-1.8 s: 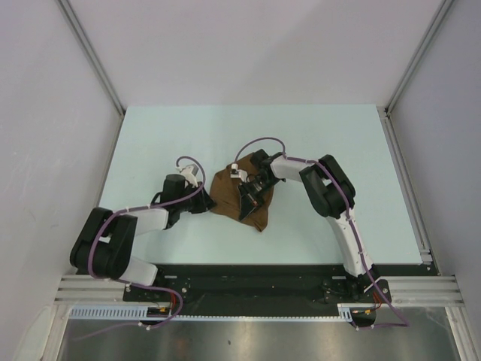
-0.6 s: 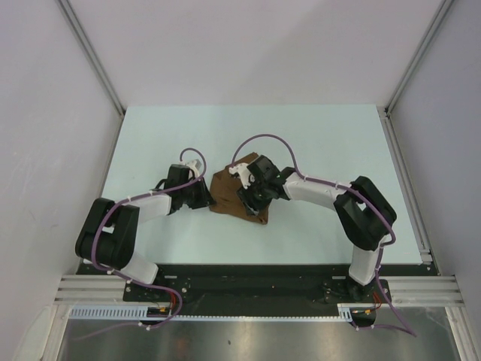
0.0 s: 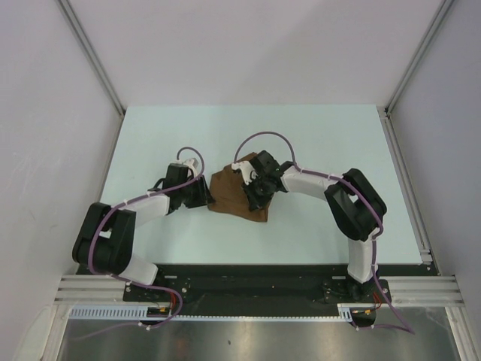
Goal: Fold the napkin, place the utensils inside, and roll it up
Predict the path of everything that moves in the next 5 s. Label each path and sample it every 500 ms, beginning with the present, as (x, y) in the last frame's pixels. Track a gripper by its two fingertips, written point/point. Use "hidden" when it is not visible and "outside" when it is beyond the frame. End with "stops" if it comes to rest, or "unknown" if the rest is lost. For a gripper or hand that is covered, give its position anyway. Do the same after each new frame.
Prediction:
brown napkin: (243, 190) (243, 190) (244, 189) (244, 189) (244, 189) (244, 189) (244, 189) (244, 189) (245, 197) (245, 202) (245, 201)
robot's left gripper: (205, 202)/(213, 200) (209, 200)/(213, 199) (210, 201)/(213, 200) (210, 201)/(214, 200) (210, 201)/(214, 200) (210, 201)/(214, 200) (210, 201)/(214, 200) (208, 201)/(218, 199) (197, 194)/(215, 191) (202, 213)/(216, 210) (211, 209)/(214, 208)
robot's right gripper: (252, 209)/(252, 209) (249, 210)/(253, 206) (233, 204)/(241, 191) (240, 215)/(247, 204) (254, 217)/(263, 208) (237, 206)/(247, 192) (231, 216)/(237, 202) (233, 210)/(235, 207) (234, 218)/(235, 217) (234, 223)/(235, 222) (235, 221)/(235, 221)

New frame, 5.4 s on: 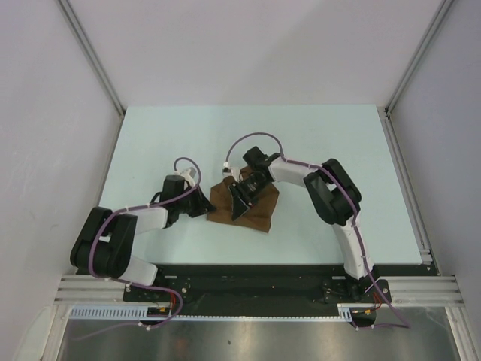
robot's left gripper: (215, 208)/(215, 208) (215, 208)/(215, 208) (215, 208)/(215, 208) (202, 204)/(218, 199) (202, 211)/(219, 209) (209, 210)/(224, 210) (212, 212)/(225, 212) (218, 211)/(221, 211) (221, 208)/(223, 208) stops
robot's right gripper: (233, 219)/(237, 217) (225, 224)/(231, 210) (229, 223)/(233, 210) (230, 217)/(231, 214) (230, 225)/(231, 224) (231, 222)/(232, 222) (233, 220)/(234, 221) (233, 218)/(235, 219) (243, 196)/(249, 195) (240, 221)/(246, 210) (240, 223)/(246, 211)

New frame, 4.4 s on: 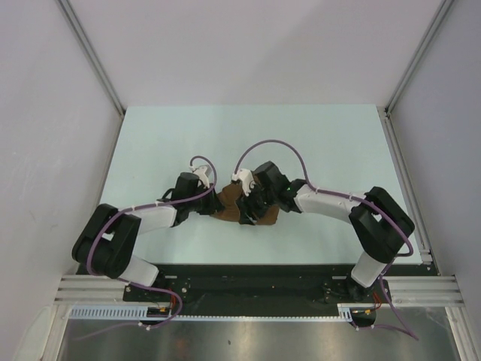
robot's left gripper: (222, 207)/(224, 207) (222, 207)/(224, 207) (221, 206)/(226, 206) (215, 192)/(223, 191) (204, 202)/(218, 201) (204, 207)/(221, 205) (213, 203)/(222, 201) (219, 203)/(219, 203) stops
robot's right gripper: (240, 221)/(246, 210) (239, 222)/(245, 210) (243, 220)/(246, 214) (241, 222)/(246, 214) (243, 218)/(243, 218) (243, 219)/(243, 219) (243, 219)/(243, 219) (243, 218)/(245, 217) (240, 207)/(249, 196) (235, 219)/(243, 205) (238, 220)/(243, 209)

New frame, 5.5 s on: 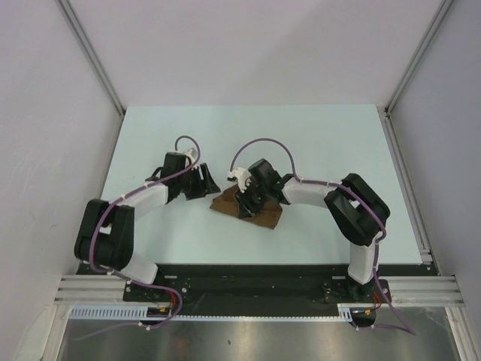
robot's left gripper: (206, 195)/(219, 190) (207, 202)/(219, 200) (218, 208)/(223, 207) (222, 208)/(222, 208) (223, 207)/(223, 207) (223, 207)/(223, 207) (214, 192)/(228, 189) (210, 202)/(222, 199) (218, 200)/(221, 200) (221, 200)/(222, 199) (222, 199)/(223, 198)
robot's right gripper: (239, 217)/(242, 213) (237, 226)/(239, 225) (237, 225)/(239, 224) (238, 218)/(243, 215) (234, 223)/(242, 209) (242, 221)/(245, 215) (244, 214)/(246, 212) (245, 212)/(246, 210) (244, 212)/(246, 210) (242, 214)/(249, 208) (236, 217)/(244, 204)

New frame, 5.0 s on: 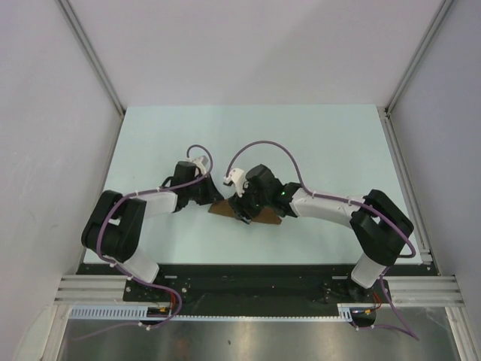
robot's left gripper: (222, 199)/(223, 198) (223, 197)/(224, 197) (220, 190)/(230, 188) (208, 188)/(224, 185) (204, 201)/(221, 198) (214, 198)/(221, 197) (221, 197)/(222, 197) (222, 197)/(222, 197) (214, 196)/(226, 192) (203, 195)/(219, 191) (212, 200)/(220, 198)
robot's right gripper: (237, 216)/(244, 203) (239, 219)/(246, 206) (239, 216)/(246, 204) (240, 213)/(246, 203) (242, 208)/(243, 206) (242, 207)/(243, 207) (241, 216)/(248, 206) (242, 214)/(250, 201) (246, 210)/(248, 207) (243, 217)/(245, 215) (244, 215)/(245, 215)

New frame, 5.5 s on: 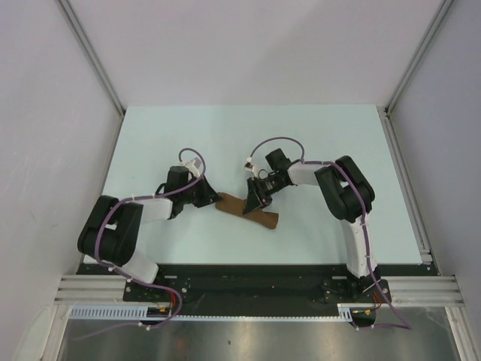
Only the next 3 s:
robot's left gripper: (221, 199)/(222, 198) (223, 196)/(223, 196) (224, 195)/(224, 195) (225, 193)/(225, 193) (219, 189)/(228, 186) (198, 180)/(213, 174) (178, 173)/(198, 169)
robot's right gripper: (244, 213)/(247, 213) (253, 195)/(262, 191) (237, 212)/(245, 198) (240, 216)/(248, 201) (243, 210)/(252, 197) (245, 206)/(251, 197) (244, 199)/(259, 184)

